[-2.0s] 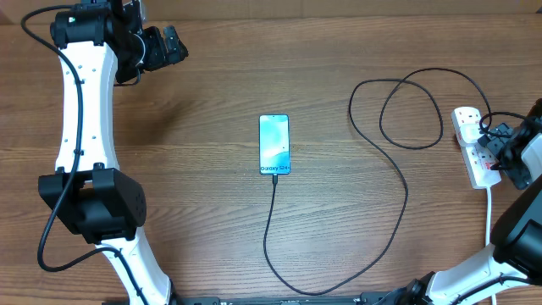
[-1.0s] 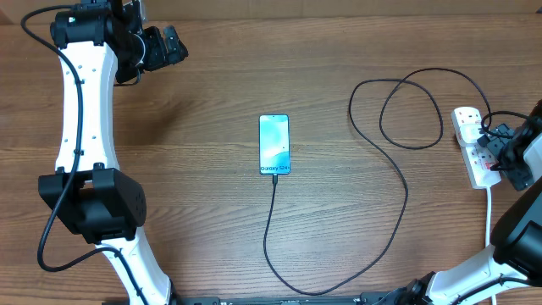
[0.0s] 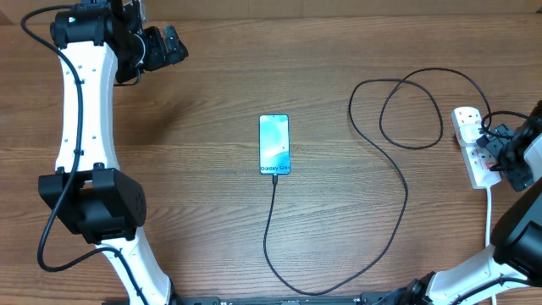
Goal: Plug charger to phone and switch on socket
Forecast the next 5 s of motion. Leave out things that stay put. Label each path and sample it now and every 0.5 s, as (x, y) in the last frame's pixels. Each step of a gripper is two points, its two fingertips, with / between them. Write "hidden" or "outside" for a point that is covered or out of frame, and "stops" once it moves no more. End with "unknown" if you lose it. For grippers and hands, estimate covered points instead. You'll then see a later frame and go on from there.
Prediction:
robot's right gripper: (486, 148)/(513, 179) (486, 148)/(513, 179) (484, 151)/(511, 182) (493, 151)/(514, 184) (484, 155)/(503, 188) (442, 149)/(468, 176) (426, 144)/(458, 168) (412, 140)/(449, 160) (405, 139)/(440, 159) stops

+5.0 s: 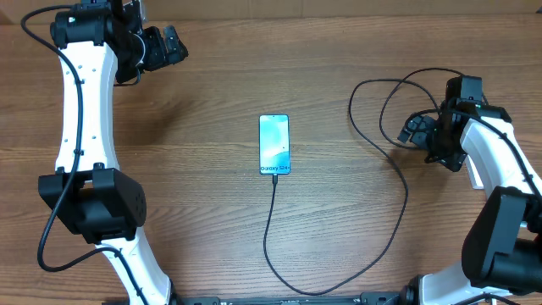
robot's left gripper: (145, 70)/(183, 55) (145, 70)/(183, 55) (145, 70)/(183, 55) (145, 70)/(183, 55) (146, 70)/(184, 55) (141, 47)/(186, 34) (116, 39)/(169, 27) (120, 47)/(173, 36) (169, 119)/(216, 114) (187, 188)/(231, 186) (185, 228)/(227, 226)

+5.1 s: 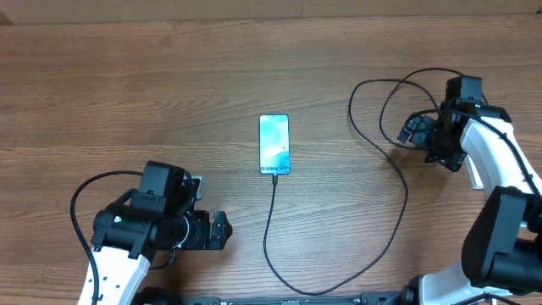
robot's left gripper: (185, 234)/(226, 232) (185, 235)/(226, 234) (185, 239)/(227, 237) (184, 215)/(226, 215) (202, 173)/(240, 187) (211, 169)/(246, 192) (217, 160)/(249, 189) (221, 163)/(250, 195) (220, 167)/(250, 199) (220, 169)/(250, 200) (219, 177)/(249, 209)

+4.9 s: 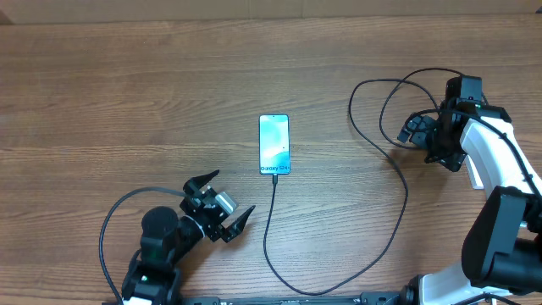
robot's left gripper: (219, 174)/(249, 206) (216, 181)/(247, 213) (211, 183)/(243, 213) (200, 179)/(236, 206) (189, 175)/(229, 199) (183, 173)/(225, 196) (162, 174)/(207, 186) stops

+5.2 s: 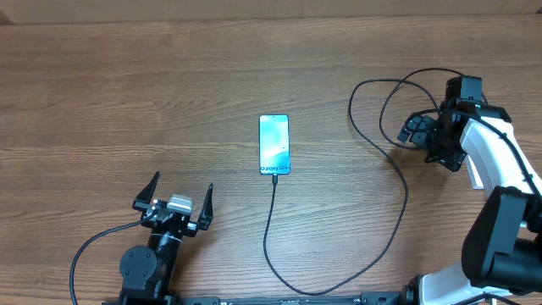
robot's right gripper: (403, 138)/(438, 158) (413, 124)/(449, 145) (415, 122)/(451, 143) (406, 145)/(442, 166) (407, 143)/(443, 164) (413, 136)/(450, 158) (405, 159)/(442, 179) (404, 149)/(441, 169) (394, 169)/(430, 185) (394, 160)/(430, 175) (391, 169)/(426, 182)

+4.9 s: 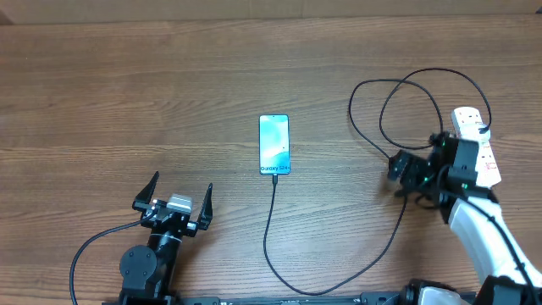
robot's right gripper: (392, 163)/(427, 177) (388, 171)/(422, 182) (380, 163)/(415, 169) (380, 168)/(415, 173) (379, 172)/(415, 176) (377, 179)/(412, 184) (376, 194)/(411, 202) (377, 195)/(413, 203) (382, 186)/(418, 192) (385, 179)/(422, 185) (381, 174)/(420, 175)

